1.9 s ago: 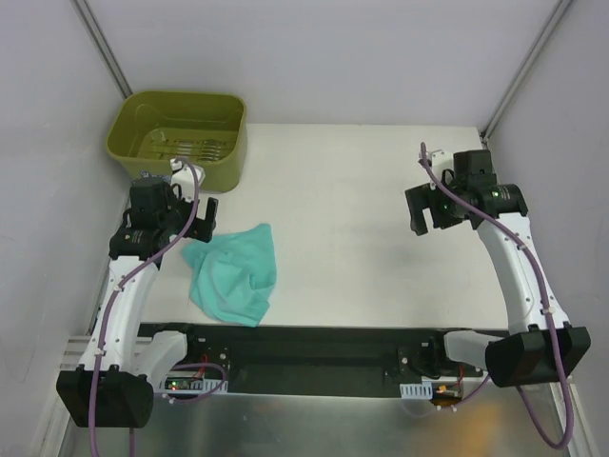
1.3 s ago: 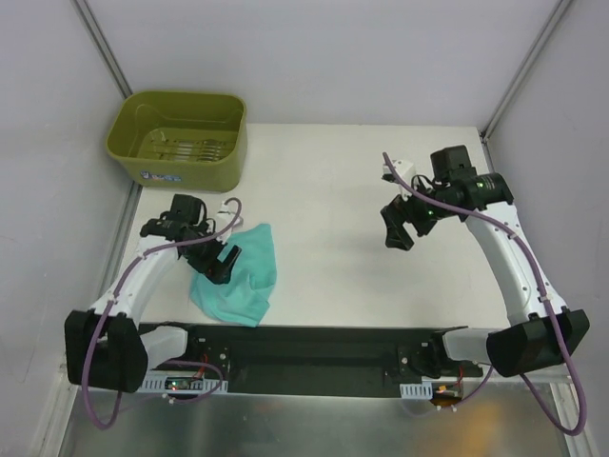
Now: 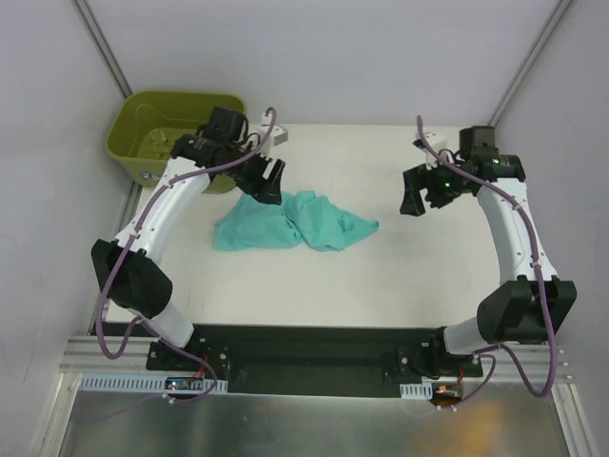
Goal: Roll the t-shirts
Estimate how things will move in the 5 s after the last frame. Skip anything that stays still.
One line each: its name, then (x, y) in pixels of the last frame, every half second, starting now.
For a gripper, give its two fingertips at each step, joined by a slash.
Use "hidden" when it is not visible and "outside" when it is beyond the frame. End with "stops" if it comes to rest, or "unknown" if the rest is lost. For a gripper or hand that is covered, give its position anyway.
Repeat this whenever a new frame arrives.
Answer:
teal t-shirt: (290, 222) (288, 219) (288, 219) (292, 227) (329, 215) (350, 239) (354, 251) (353, 250) (352, 249) (348, 249) (344, 252)
robot's left gripper: (265, 188)/(281, 200) (171, 213)/(205, 216) (151, 229)/(187, 224) (161, 226)/(193, 221) (174, 209)/(204, 210) (229, 210)/(254, 222) (262, 220)/(282, 229) (283, 240)/(294, 246) (292, 228)/(293, 228) (263, 179)/(264, 180) (257, 192)/(268, 200)
robot's right gripper: (400, 211)/(424, 199) (294, 224)/(297, 198) (275, 240)/(276, 220) (282, 235)/(282, 234) (337, 156)/(337, 155) (414, 226)/(431, 218) (369, 195)/(383, 183) (376, 207)/(388, 198) (392, 194)/(392, 194) (435, 224)/(438, 222) (434, 212)/(449, 206)

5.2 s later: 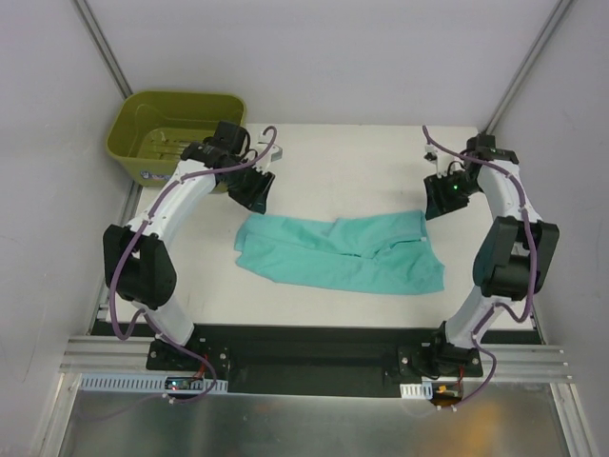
teal t-shirt: (343, 253) (343, 253) (343, 253) (343, 253) (345, 250) (352, 243) stops
robot's left gripper: (255, 204)/(265, 211) (247, 212)/(256, 221) (245, 213)/(254, 222) (242, 214)/(252, 223) (239, 212)/(250, 221) (239, 210)/(249, 219) (237, 212)/(248, 221) (233, 222)/(244, 231) (233, 222)/(243, 232) (233, 223)/(244, 232) (234, 227)/(245, 237)
robot's right gripper: (426, 218)/(437, 214) (412, 229)/(419, 226) (411, 236)/(420, 232) (409, 237)/(413, 235) (403, 197)/(403, 197) (397, 182)/(407, 179) (406, 210)/(414, 208) (399, 213)/(406, 210) (398, 214)/(406, 211) (402, 213)/(402, 213) (410, 184)/(410, 184)

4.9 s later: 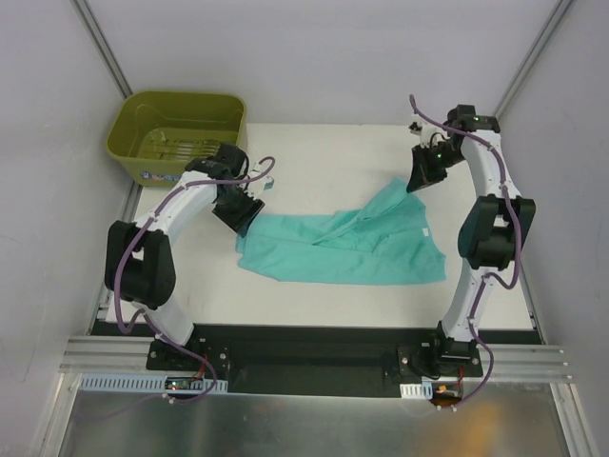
teal t-shirt: (353, 242) (352, 244) (352, 244) (352, 244) (351, 211) (352, 180) (341, 210) (342, 257) (344, 271) (349, 241) (354, 211)
robot's left gripper: (233, 225)/(244, 235) (235, 233)/(242, 239) (234, 245)/(243, 251) (239, 249)/(240, 250) (239, 176)/(240, 177) (221, 133)/(223, 134) (166, 143)/(168, 144) (184, 125)/(186, 126) (262, 161)/(263, 162) (275, 153)/(276, 153) (271, 137)/(272, 137)
robot's right gripper: (409, 191)/(409, 191) (409, 190)/(409, 190) (409, 190)/(409, 190) (408, 191)/(408, 191) (459, 153)/(460, 153) (490, 143)/(490, 143) (527, 202)/(527, 202) (541, 180)/(541, 180) (458, 190)/(459, 190) (455, 164)/(455, 164) (442, 138)/(442, 138)

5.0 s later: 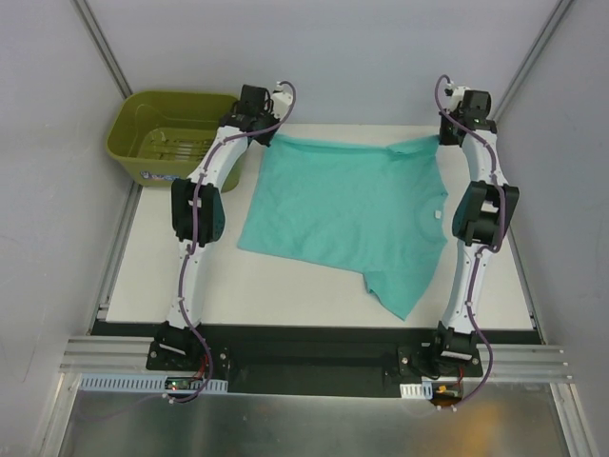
teal t-shirt: (354, 211) (352, 219) (351, 227) (350, 230) (350, 230) (350, 229) (353, 218) stops
robot's left gripper: (270, 137)/(271, 137) (270, 144)/(270, 144) (257, 167)/(258, 168) (253, 187)/(254, 187) (252, 177)/(256, 181) (260, 184)/(261, 184) (261, 178)/(261, 178) (283, 149)/(297, 165) (243, 183)/(260, 192) (225, 199)/(243, 207) (223, 202)/(241, 211)
robot's right gripper: (442, 139)/(442, 139) (449, 164)/(449, 164) (437, 204)/(438, 204) (430, 224)/(430, 224) (431, 203)/(440, 205) (437, 202)/(439, 202) (437, 180)/(438, 179) (430, 188)/(448, 178) (412, 290)/(410, 274) (418, 309)/(413, 296) (416, 304)/(411, 291)

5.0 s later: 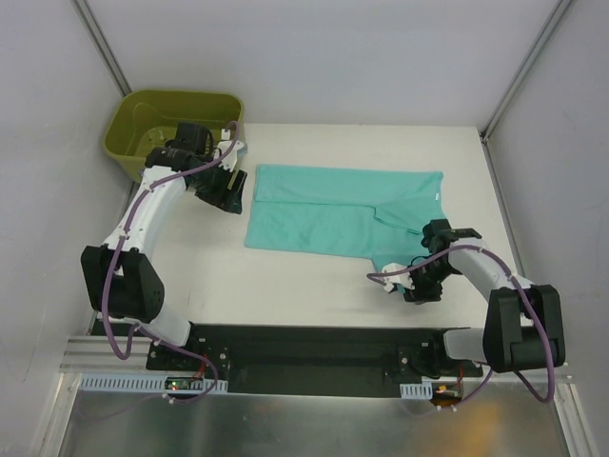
teal t-shirt: (353, 218) (353, 218) (353, 218) (353, 218) (352, 215) (350, 208) (348, 201) (347, 197) (347, 196) (346, 192) (343, 188)
robot's left gripper: (223, 202)/(241, 211) (224, 223)/(241, 232) (238, 246)/(252, 251) (246, 243)/(255, 247) (250, 249)/(250, 249) (252, 222)/(253, 223) (252, 193)/(253, 194) (245, 186)/(250, 189) (256, 190)/(259, 192) (256, 214)/(257, 214) (259, 228)/(260, 229)
robot's right gripper: (416, 303)/(411, 291) (414, 293)/(414, 293) (415, 287)/(415, 286) (415, 288)/(415, 288) (415, 286)/(415, 285) (434, 225)/(434, 225) (435, 184)/(435, 184) (423, 173)/(425, 171) (421, 182)/(431, 173) (414, 208)/(418, 204) (405, 191)/(408, 187)

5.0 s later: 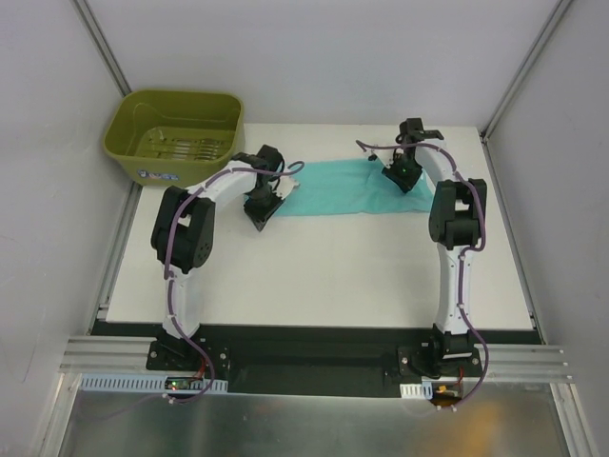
teal t-shirt: (343, 188) (339, 191) (329, 207) (329, 216) (329, 224) (329, 219) stops
robot's left gripper: (259, 227)/(260, 229) (262, 202)/(263, 202) (278, 254)/(278, 255) (296, 264)/(297, 265) (304, 273)/(305, 274) (331, 273)/(331, 274) (322, 238)/(330, 257) (261, 243)/(278, 248) (271, 283)/(284, 280) (280, 282)/(292, 279) (283, 287)/(296, 283)
robot's right gripper: (405, 191)/(408, 187) (405, 191)/(408, 186) (389, 174)/(391, 169) (382, 163)/(388, 156) (383, 188)/(385, 184) (360, 164)/(362, 160) (365, 161)/(376, 144) (373, 246)/(381, 217) (365, 309)/(356, 285) (354, 310)/(345, 294) (348, 302)/(342, 293)

